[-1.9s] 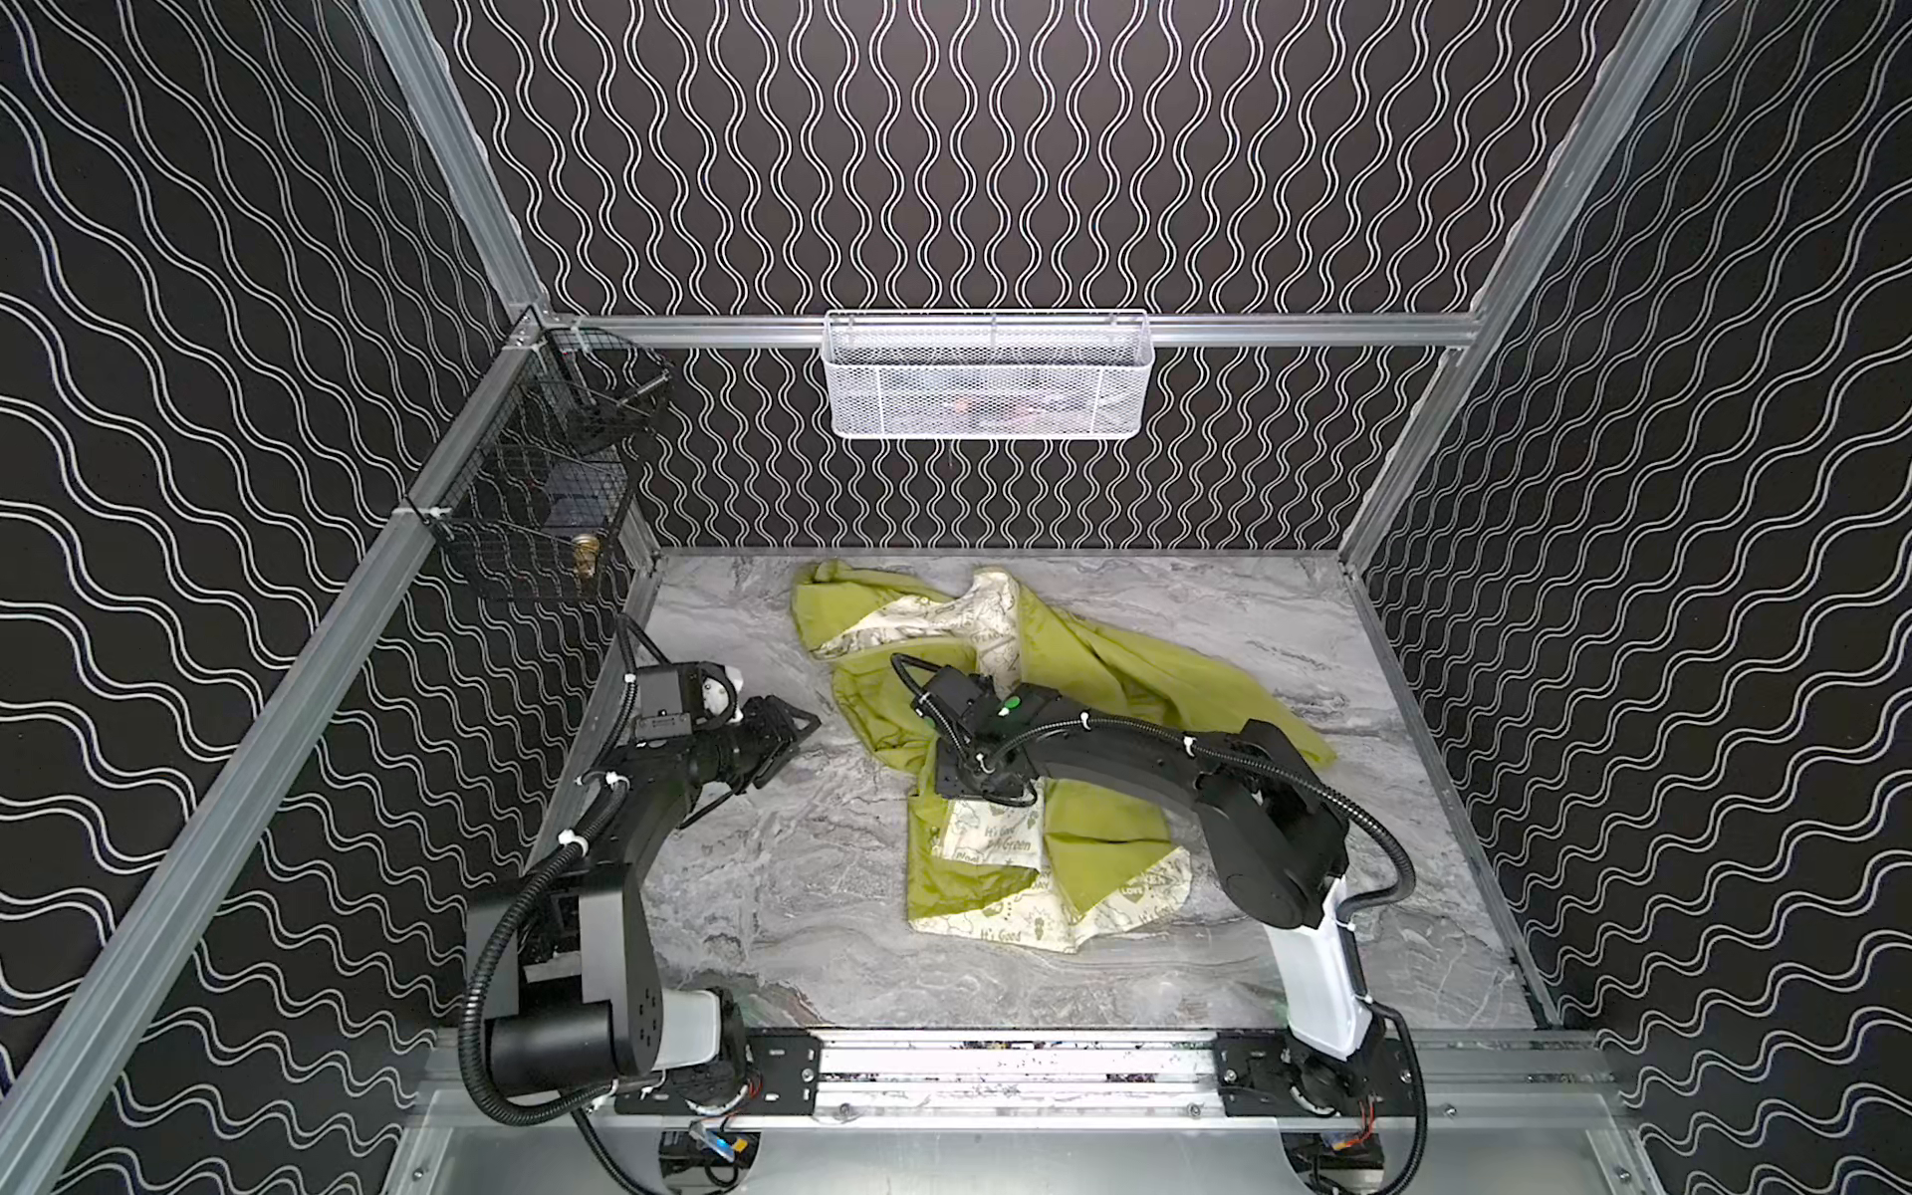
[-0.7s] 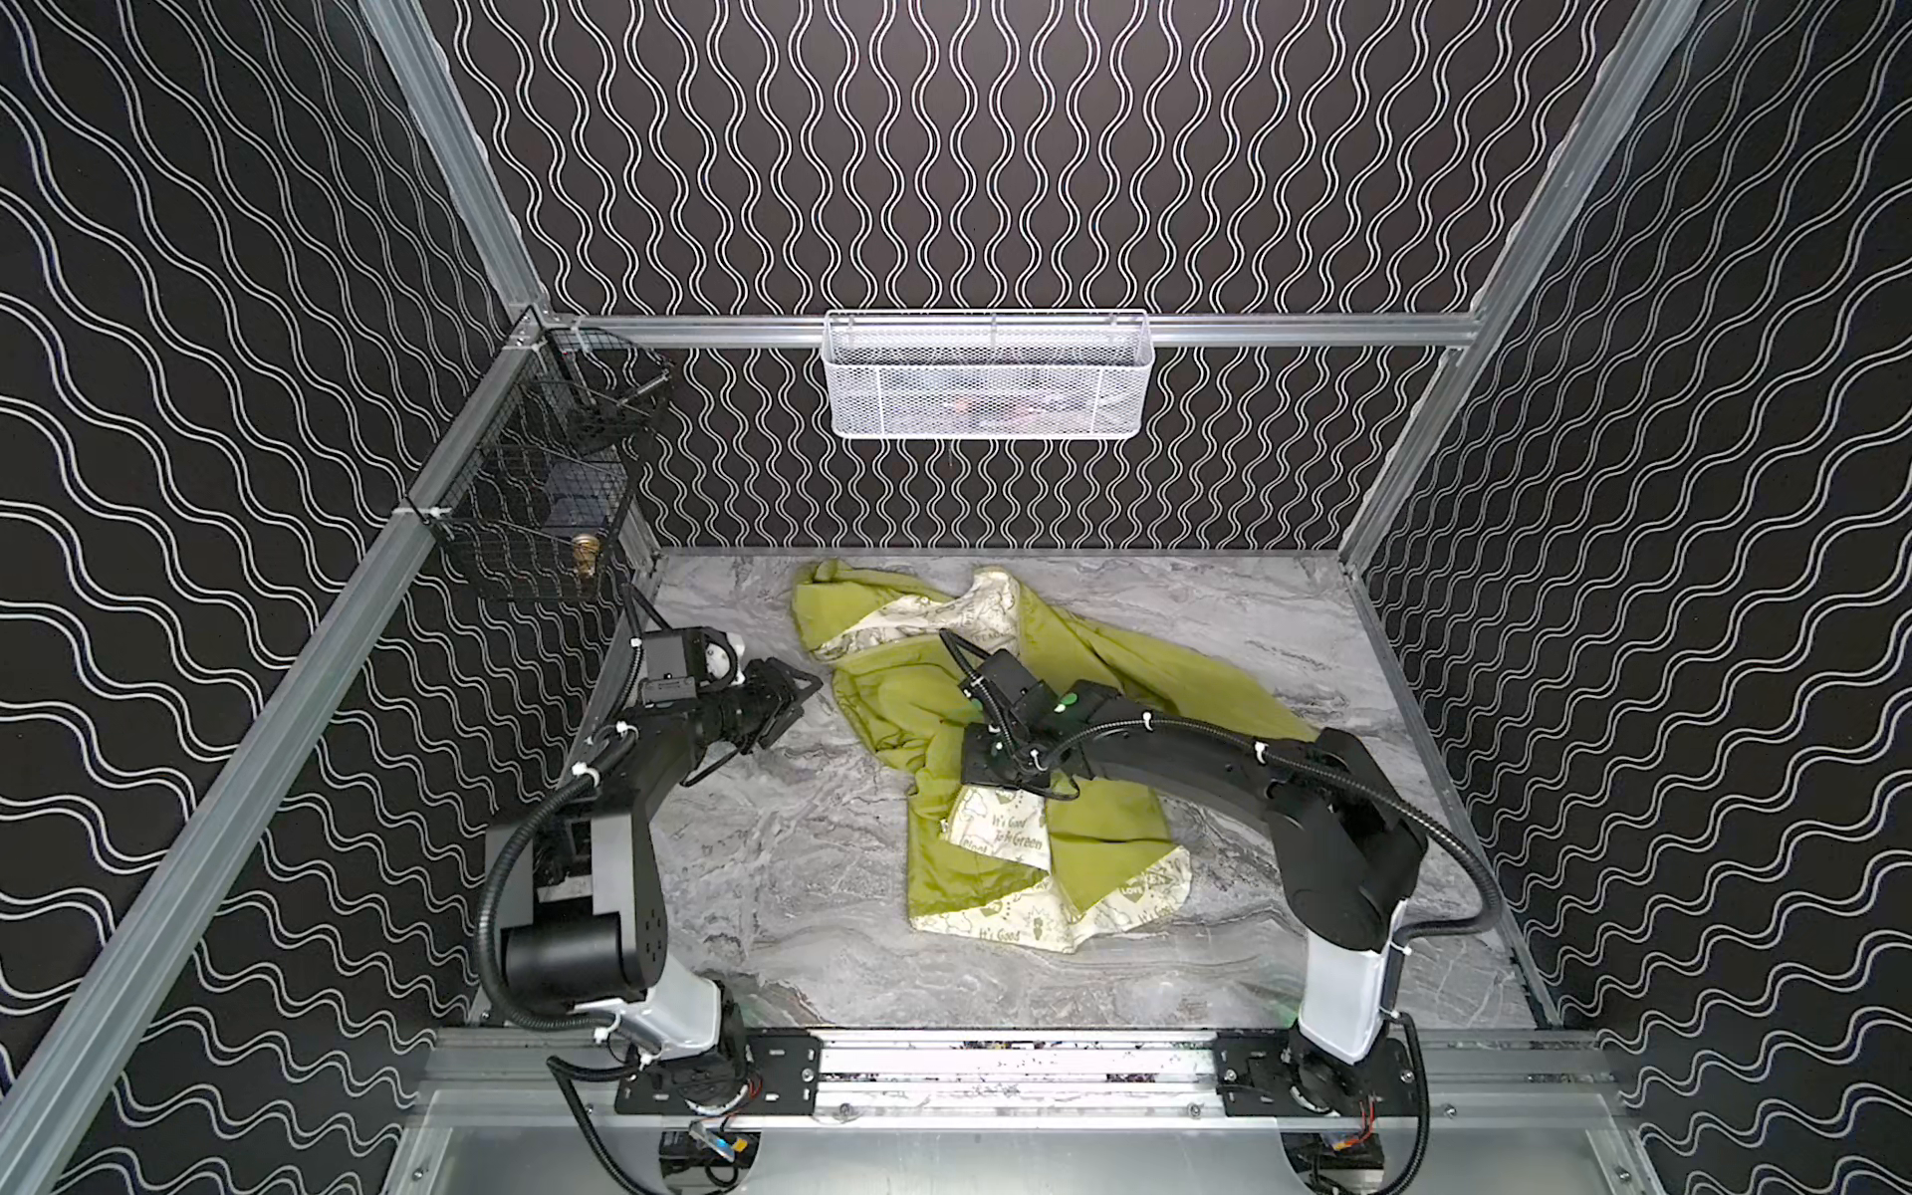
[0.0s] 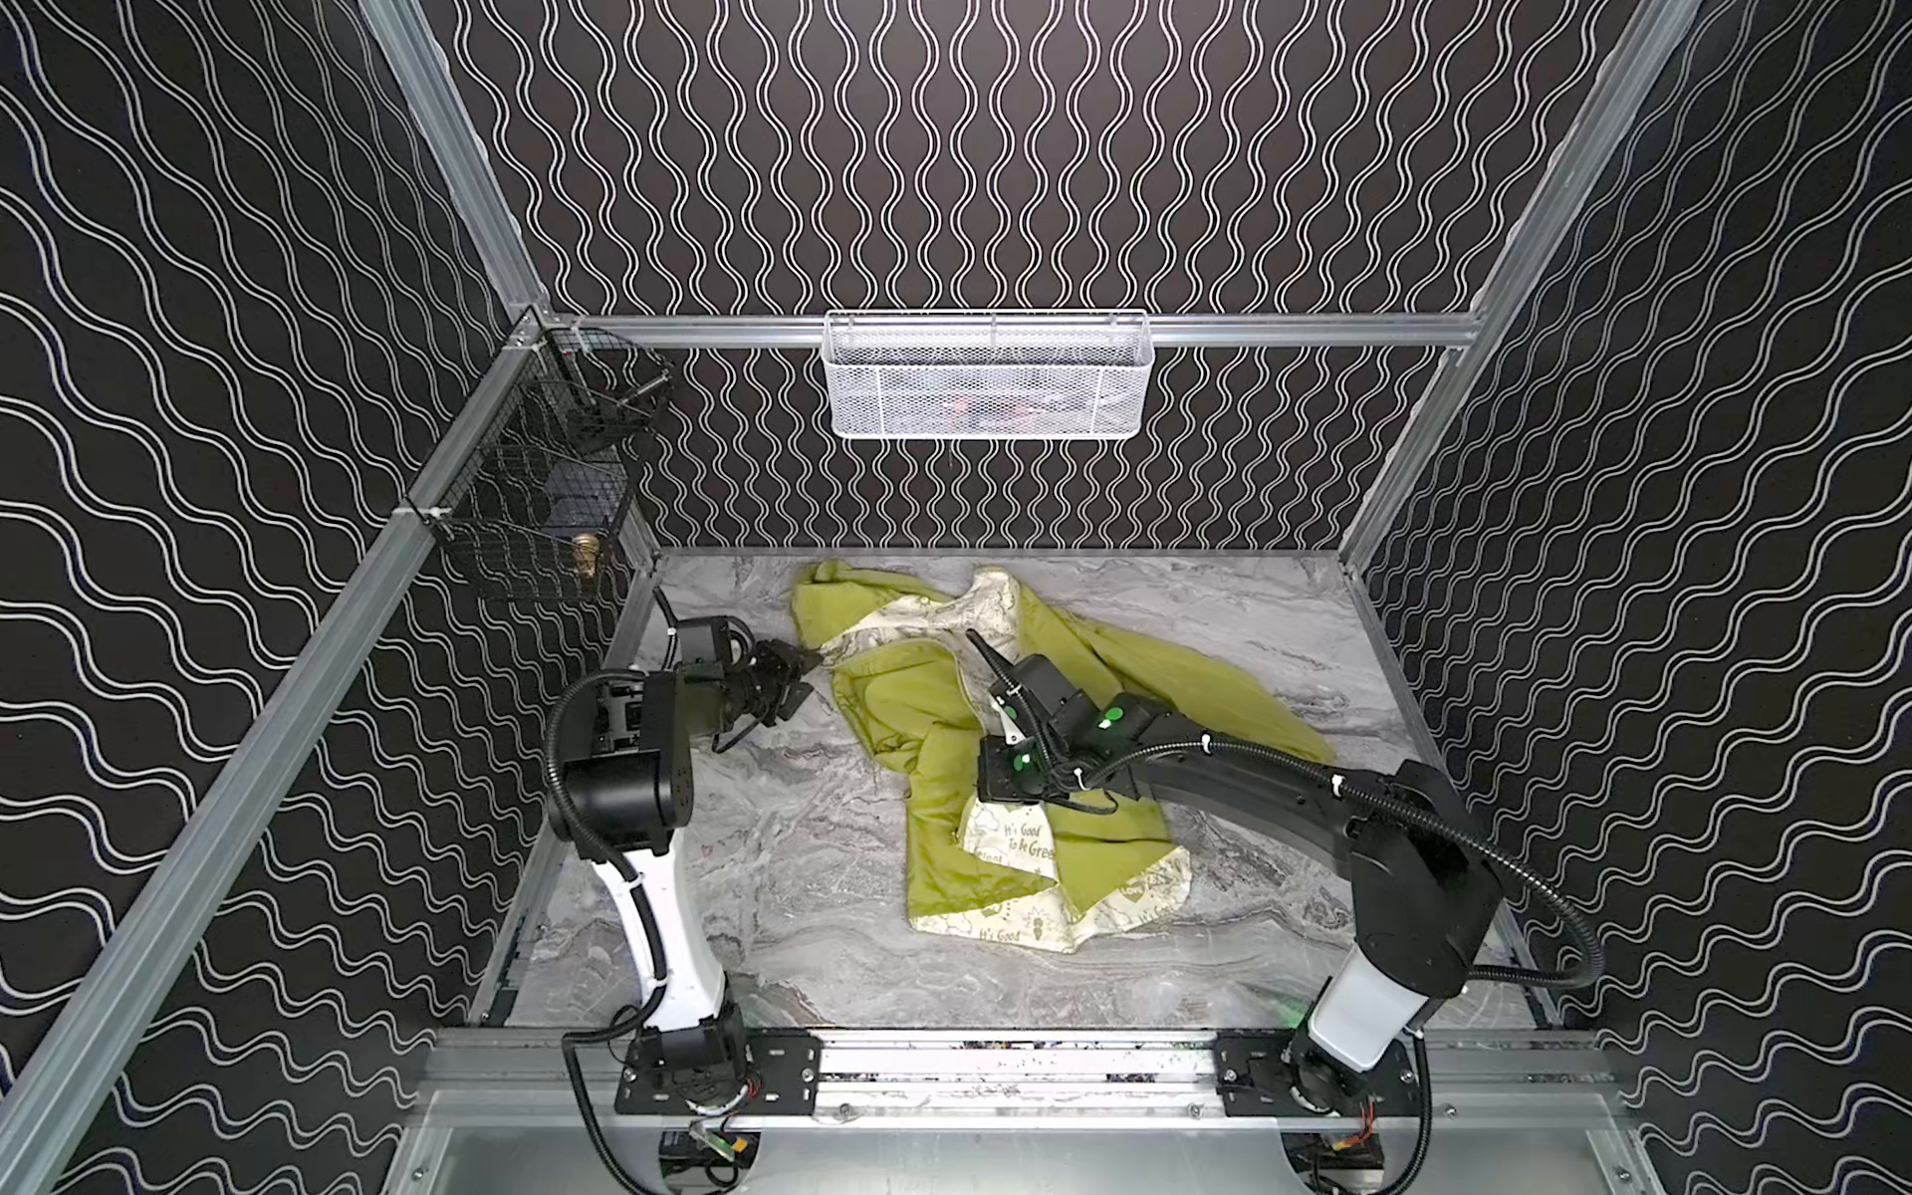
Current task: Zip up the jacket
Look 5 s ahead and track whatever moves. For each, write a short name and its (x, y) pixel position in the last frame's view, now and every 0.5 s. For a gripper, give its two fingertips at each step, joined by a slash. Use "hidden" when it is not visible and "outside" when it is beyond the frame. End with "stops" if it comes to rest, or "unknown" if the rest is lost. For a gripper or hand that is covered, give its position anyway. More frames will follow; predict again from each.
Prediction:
robot's left gripper: (812, 683)/(821, 656) (825, 649)/(826, 649) (801, 576)/(801, 574) (783, 544)/(783, 543) (862, 557)/(862, 556) (939, 573)/(942, 568) (944, 562)/(959, 538) (890, 644)/(923, 625) (879, 819)/(920, 806) (895, 838)/(924, 830) (887, 777)/(888, 776)
robot's right gripper: (979, 785)/(981, 785) (982, 805)/(983, 805) (938, 814)/(939, 814) (881, 829)/(882, 828) (959, 827)/(959, 827) (1024, 808)/(1025, 809) (1042, 821)/(1059, 833) (1065, 777)/(1094, 787) (1104, 801)/(1153, 813) (1114, 831)/(1151, 841) (1137, 813)/(1138, 813)

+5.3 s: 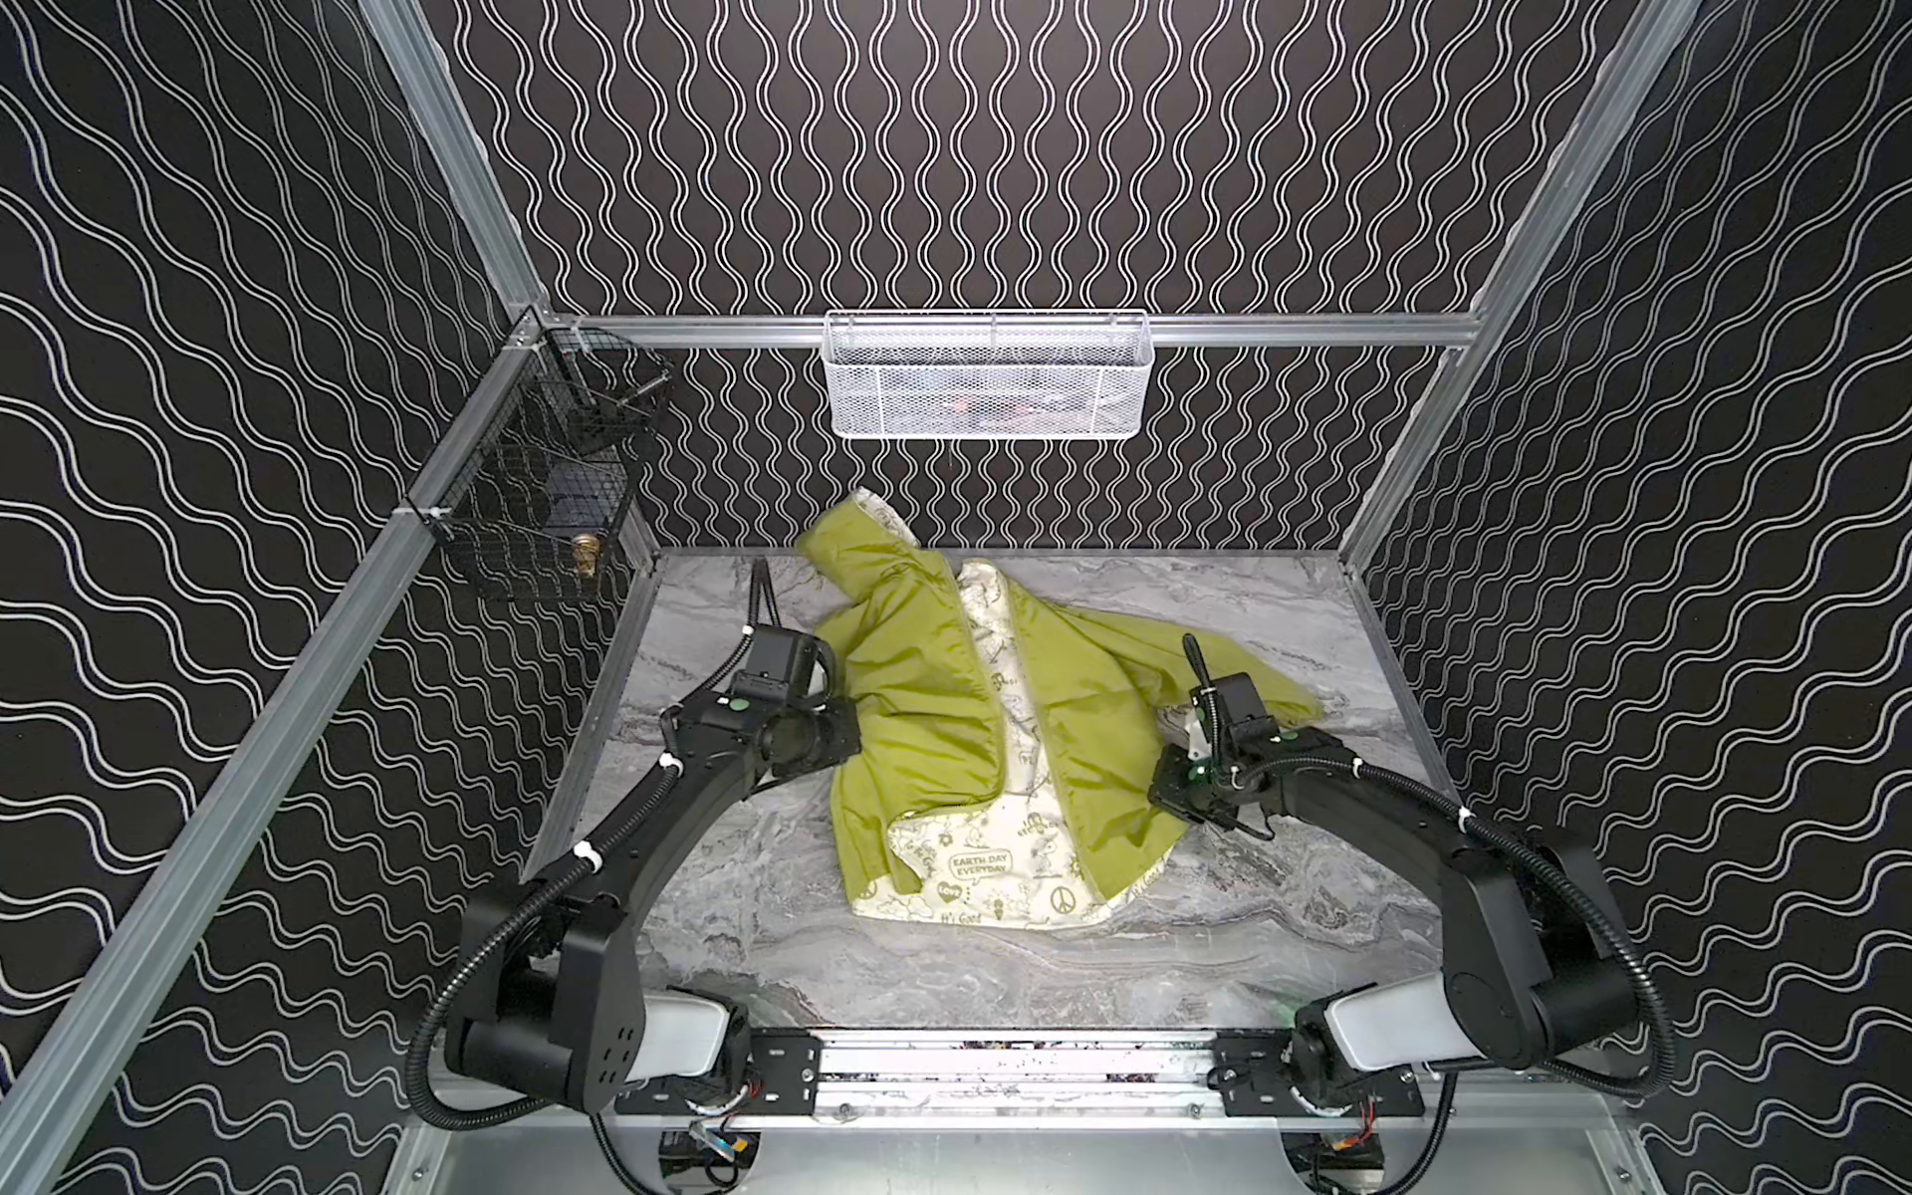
robot's left gripper: (849, 741)/(849, 740) (818, 762)/(843, 754) (845, 772)/(857, 768) (879, 769)/(880, 768) (875, 774)/(875, 774) (869, 761)/(870, 761) (863, 735)/(864, 735) (862, 723)/(862, 723) (858, 713)/(858, 713) (843, 698)/(854, 690) (852, 785)/(879, 772)
robot's right gripper: (1152, 799)/(1153, 799) (1136, 774)/(1168, 791) (1045, 752)/(1078, 760) (956, 778)/(969, 779) (960, 831)/(975, 830) (979, 871)/(995, 870) (929, 819)/(964, 816) (900, 821)/(939, 811) (922, 891)/(958, 880) (960, 842)/(994, 837) (1044, 838)/(1079, 844)

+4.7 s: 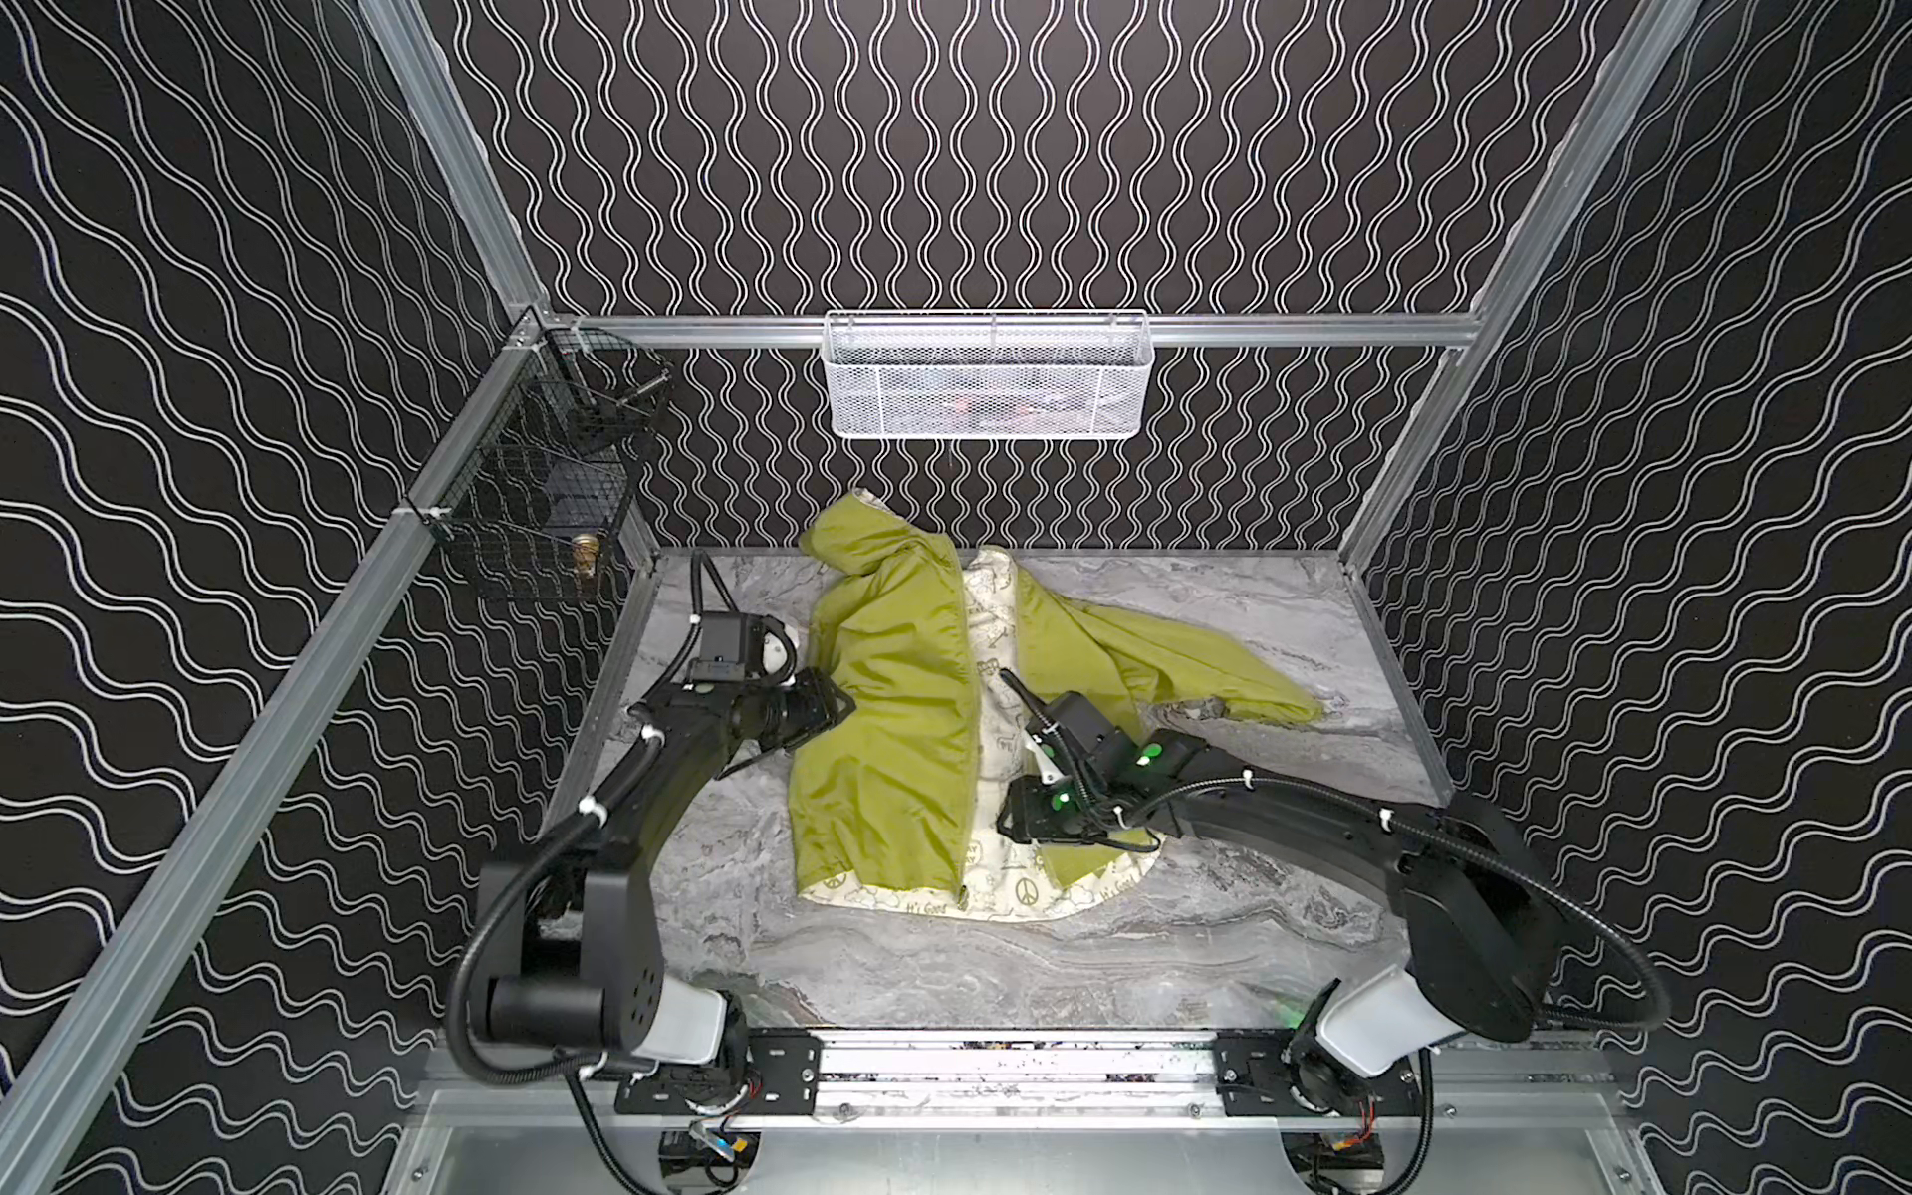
robot's left gripper: (833, 717)/(854, 705) (881, 857)/(912, 842) (941, 917)/(973, 906) (1011, 901)/(1043, 894) (1015, 894)/(1043, 886) (1004, 881)/(1031, 870) stops
robot's right gripper: (999, 827)/(1034, 826) (1053, 852)/(1087, 860) (1058, 870)/(1091, 882) (1073, 859)/(1100, 872) (1064, 844)/(1082, 854) (1055, 867)/(1068, 874) (1047, 872)/(1056, 877) stops

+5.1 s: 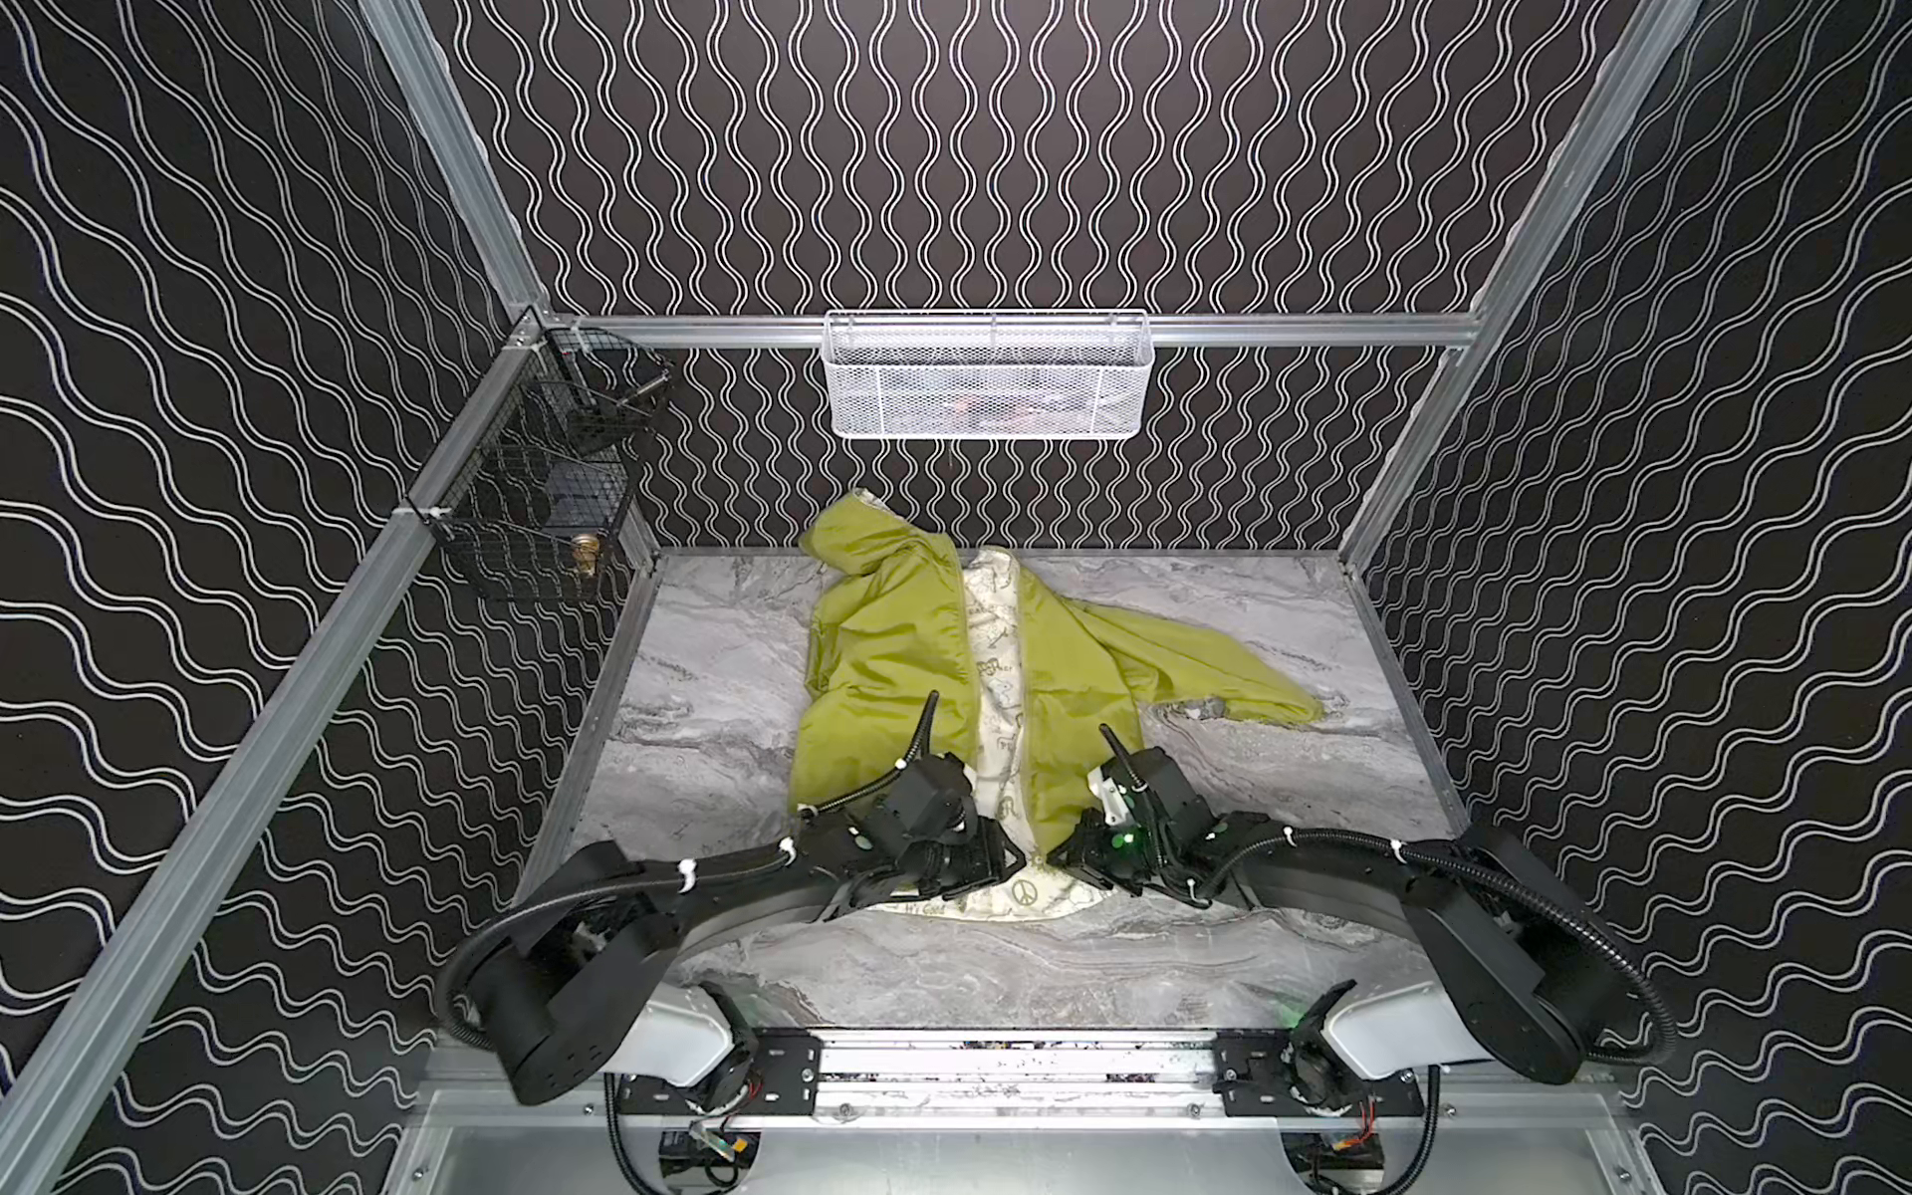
robot's left gripper: (996, 871)/(1023, 861) (928, 919)/(964, 907) (940, 897)/(970, 888) (947, 887)/(971, 879) (956, 884)/(967, 880) (967, 884)/(968, 883) (972, 848)/(973, 847) (980, 786)/(980, 786) (965, 717)/(966, 717) (962, 704)/(963, 704) (960, 727)/(961, 728)
robot's right gripper: (1049, 859)/(1050, 859) (1041, 846)/(1041, 846) (1043, 853)/(1044, 853) (1043, 856)/(1044, 856) (1044, 858)/(1044, 858) (1044, 860)/(1044, 860) (1057, 827)/(1057, 827) (1083, 785)/(1084, 785) (1085, 739)/(1086, 739) (1095, 714)/(1095, 714) (1064, 703)/(1065, 703)

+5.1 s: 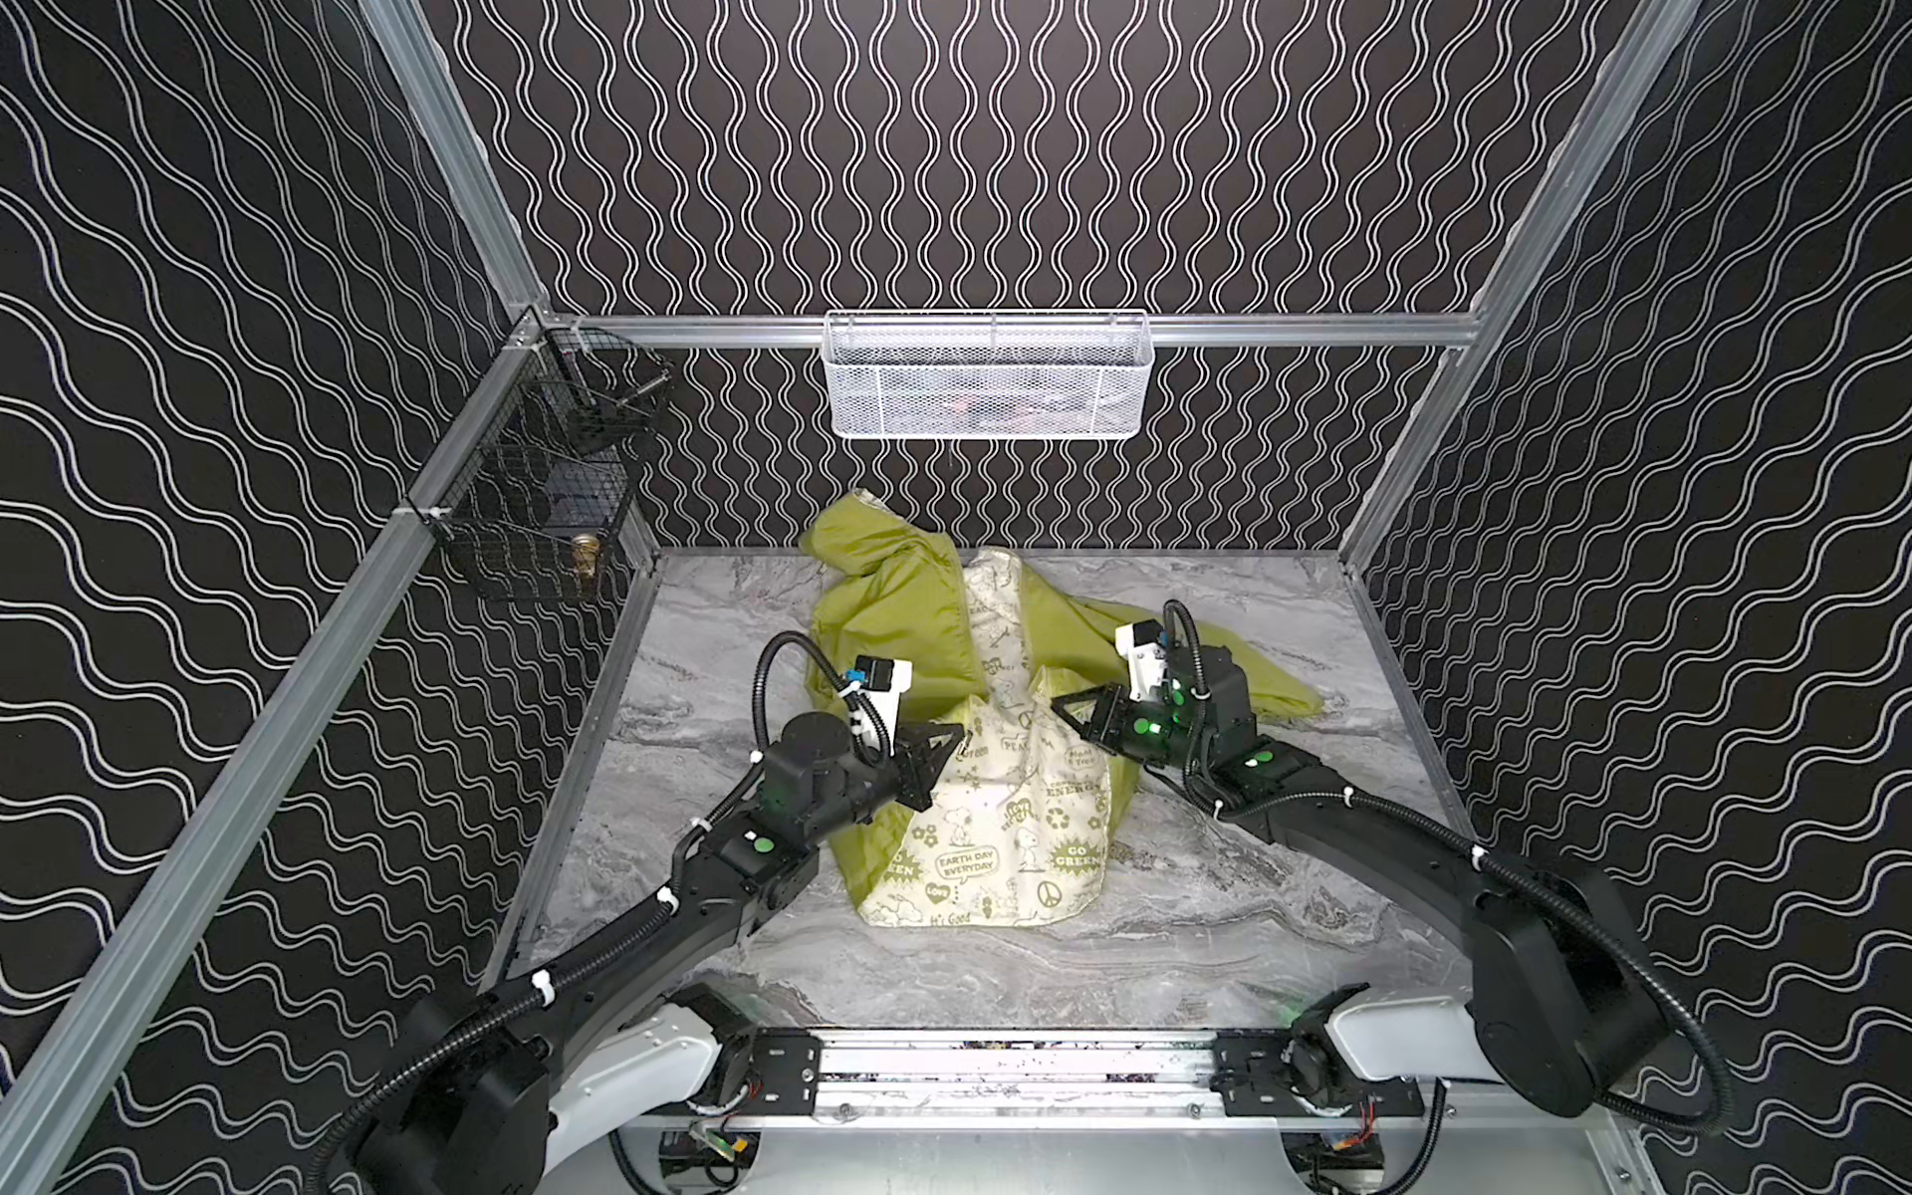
robot's left gripper: (960, 729)/(961, 729) (968, 711)/(968, 711) (977, 693)/(977, 693) stops
robot's right gripper: (1054, 703)/(1055, 704) (1015, 706)/(1015, 706) (1016, 689)/(1016, 689) (1016, 678)/(1016, 678) (1009, 674)/(1009, 674) (1006, 674)/(1006, 674) (1003, 674)/(1003, 674) (1001, 676)/(1001, 676) (1000, 681)/(1000, 681) stops

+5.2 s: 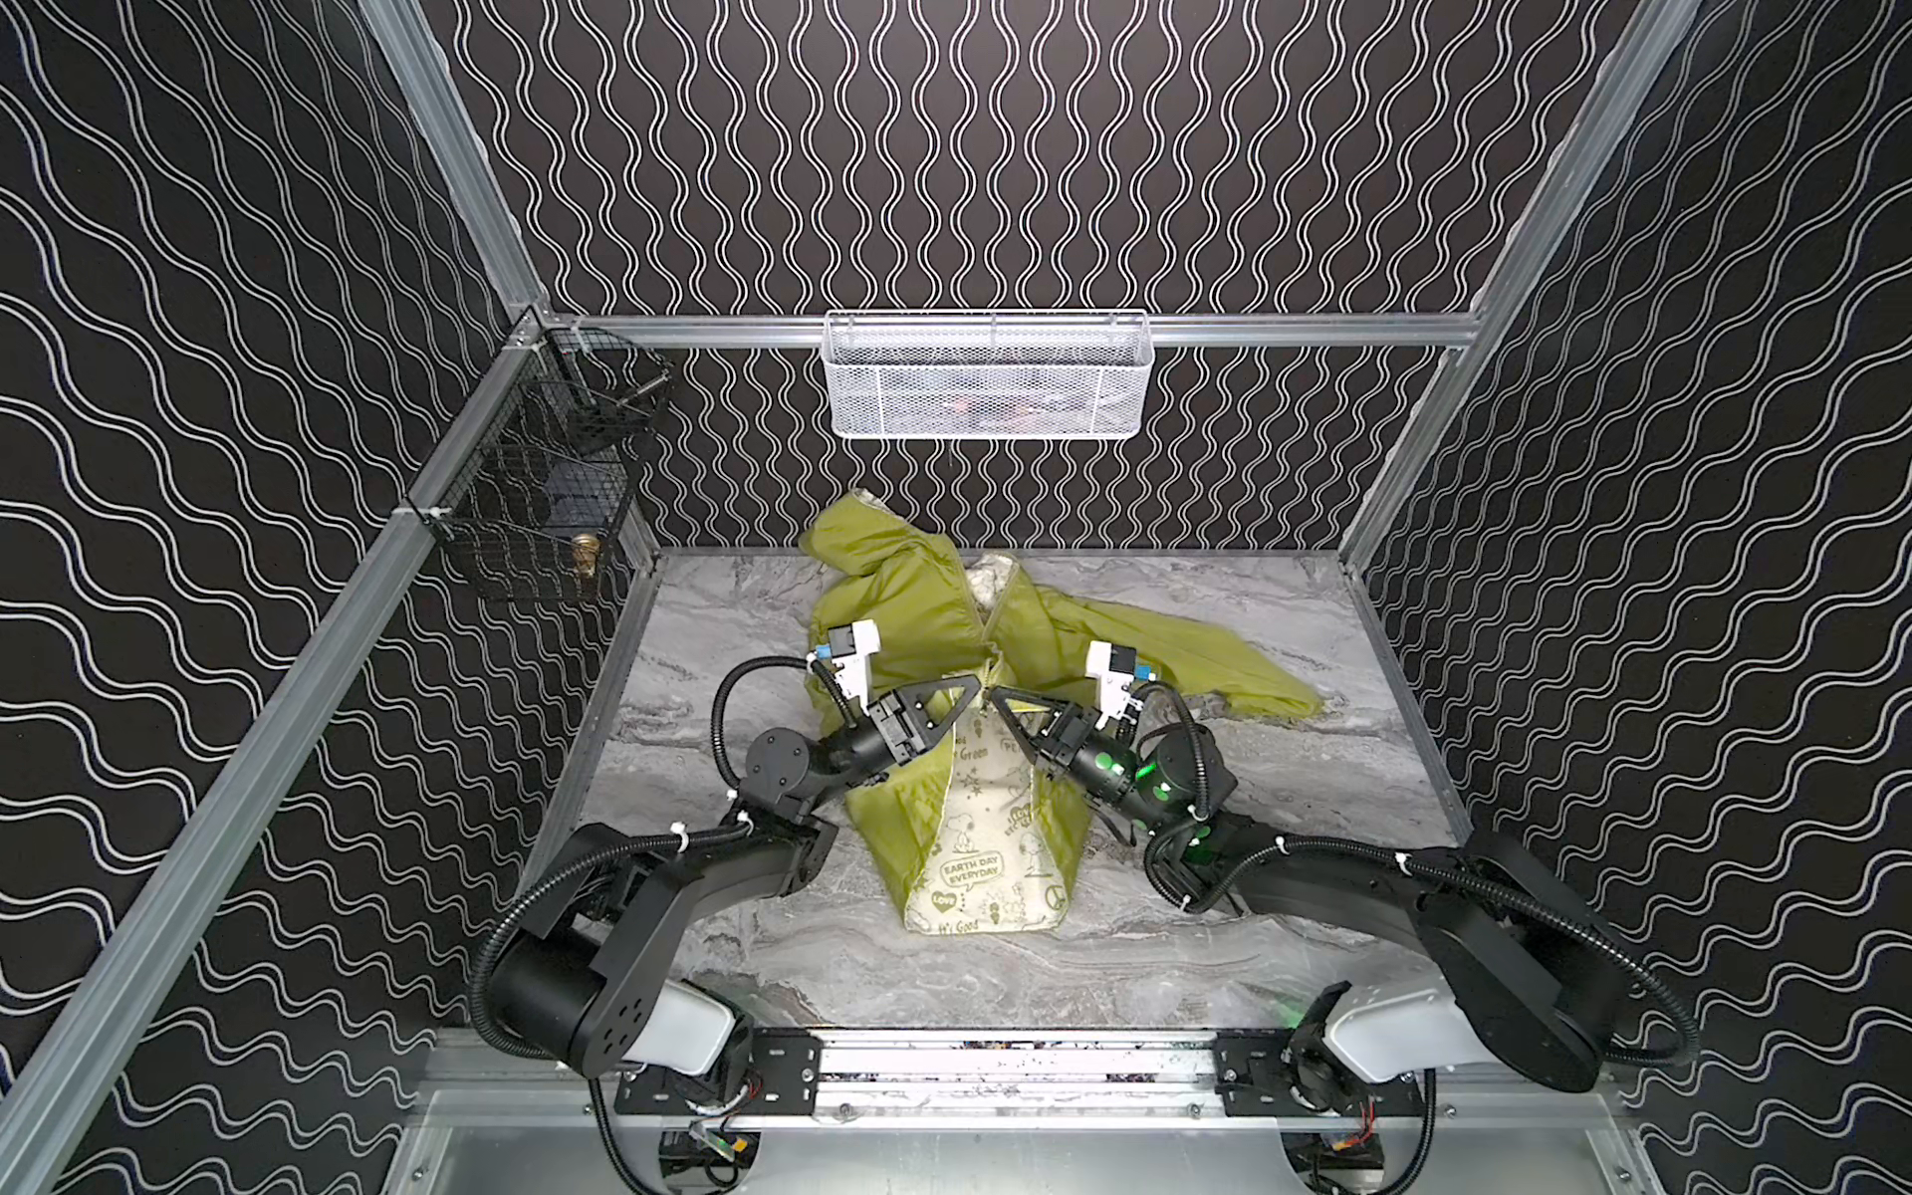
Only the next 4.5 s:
robot's left gripper: (975, 680)/(975, 680) (976, 683)/(976, 683) (972, 678)/(972, 678) (969, 681)/(969, 681) (967, 676)/(967, 676) (963, 672)/(963, 672) (958, 678)/(958, 678) (950, 702)/(950, 702) stops
robot's right gripper: (993, 695)/(993, 695) (1000, 696)/(1000, 696) (989, 700)/(989, 701) (988, 703)/(988, 703) (983, 704)/(983, 704) (971, 704)/(971, 704) (966, 711)/(966, 711) (959, 732)/(959, 732) (953, 771)/(954, 774) (947, 792)/(956, 799)

